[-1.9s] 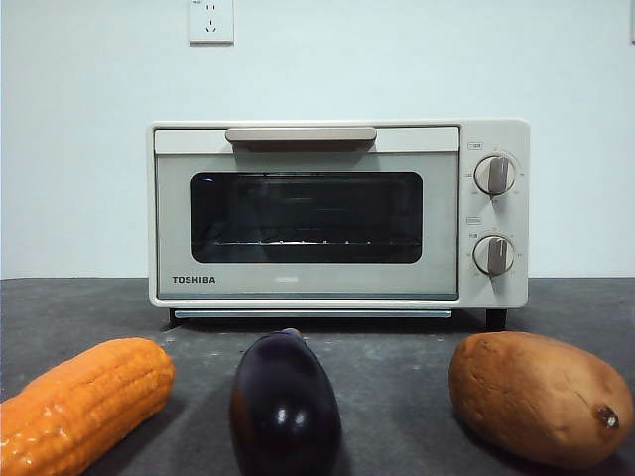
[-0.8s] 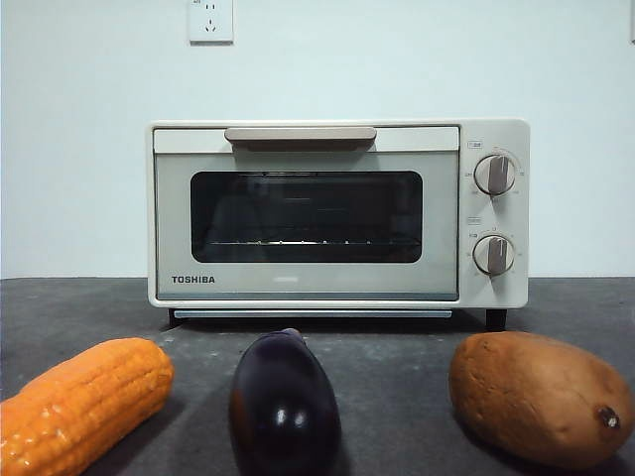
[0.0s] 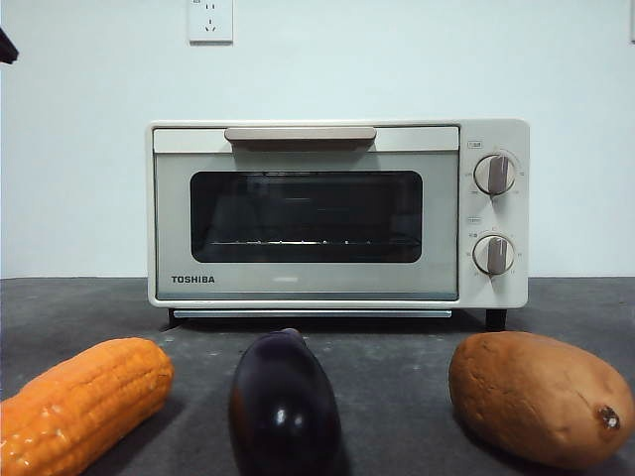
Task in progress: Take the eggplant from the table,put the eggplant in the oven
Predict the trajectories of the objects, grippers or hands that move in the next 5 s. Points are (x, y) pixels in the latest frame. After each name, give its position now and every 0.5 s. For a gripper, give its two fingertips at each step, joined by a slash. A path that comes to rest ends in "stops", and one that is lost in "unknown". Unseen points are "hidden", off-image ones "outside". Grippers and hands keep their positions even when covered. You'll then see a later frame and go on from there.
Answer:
purple eggplant: (286, 405) (286, 405) (286, 405) (286, 405) (387, 276) (458, 185) hidden hidden hidden hidden (365, 75)
oven door with glass window: (307, 213) (307, 213) (307, 213) (307, 213) (307, 213) (307, 213) (307, 213) (305, 214) (301, 274) (299, 318) (299, 319)
left gripper: (12, 62)/(17, 55) (30, 65)/(35, 56) (38, 65)/(44, 56) (40, 64)/(46, 56) (44, 65)/(51, 56) (110, 53)/(117, 45) (232, 76)/(239, 70) (272, 138)/(279, 133) (283, 114)/(293, 109) (202, 121)/(212, 115) (57, 195)/(66, 186)
right gripper: outside (507, 30)/(633, 84) (348, 132)/(450, 186) (231, 333)/(338, 345) (286, 288)/(362, 271) (336, 228)/(389, 198) outside outside outside outside (310, 87)/(329, 71)

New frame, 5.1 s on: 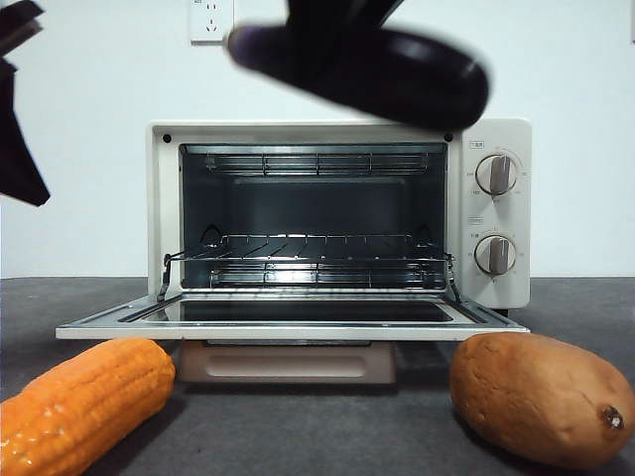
purple eggplant: (365, 75) (347, 182) (342, 223) (337, 227) (335, 228) (335, 228) (335, 224) (334, 213) (332, 218) stops
oven door with glass window: (299, 319) (299, 319) (299, 319) (299, 319) (299, 319) (299, 319) (301, 298) (308, 239) (310, 216) stops
left gripper: (39, 205)/(49, 196) (32, 207)/(42, 197) (34, 217)/(44, 208) (43, 245)/(52, 236) (47, 323)/(57, 312) (75, 357)/(84, 345) (109, 337)/(117, 324) (153, 265)/(159, 256) (184, 174)/(189, 167) (158, 122)/(164, 116) (69, 78)/(76, 71)
right gripper: (310, 87)/(329, 71) (312, 193)/(323, 179) (306, 233)/(318, 216) (286, 239)/(306, 212) (275, 217)/(294, 195) (306, 77)/(322, 63) outside outside outside (526, 132)/(516, 125) (549, 187)/(542, 179)

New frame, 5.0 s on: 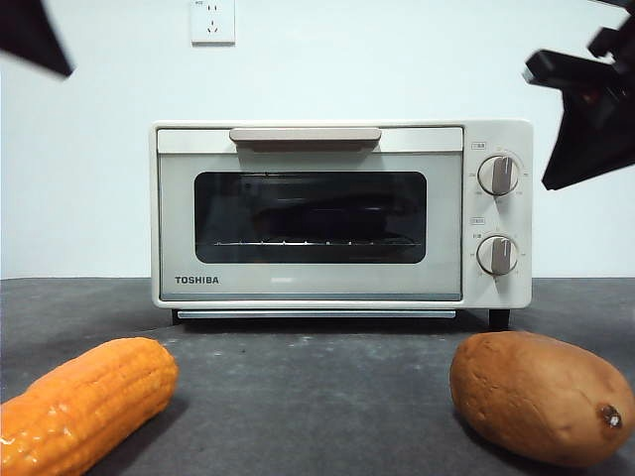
left gripper: (65, 76)/(72, 69) (31, 132)/(39, 122) outside outside outside outside outside outside outside outside outside

